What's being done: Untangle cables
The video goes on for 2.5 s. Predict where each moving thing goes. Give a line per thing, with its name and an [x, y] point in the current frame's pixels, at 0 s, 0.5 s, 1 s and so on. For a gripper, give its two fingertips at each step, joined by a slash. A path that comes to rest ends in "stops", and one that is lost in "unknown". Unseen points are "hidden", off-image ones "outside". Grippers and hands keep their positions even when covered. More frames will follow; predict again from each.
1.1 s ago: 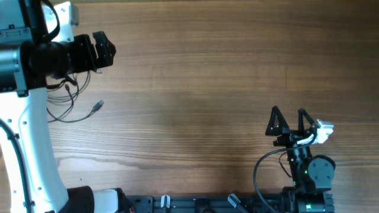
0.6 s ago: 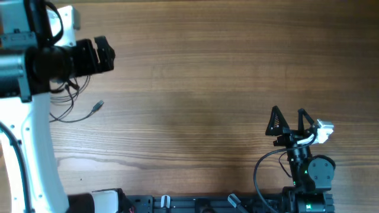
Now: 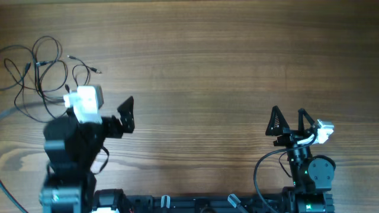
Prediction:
robot's left gripper: [97, 97]/[131, 98] [106, 108]/[139, 114] [109, 111]/[140, 115] stops

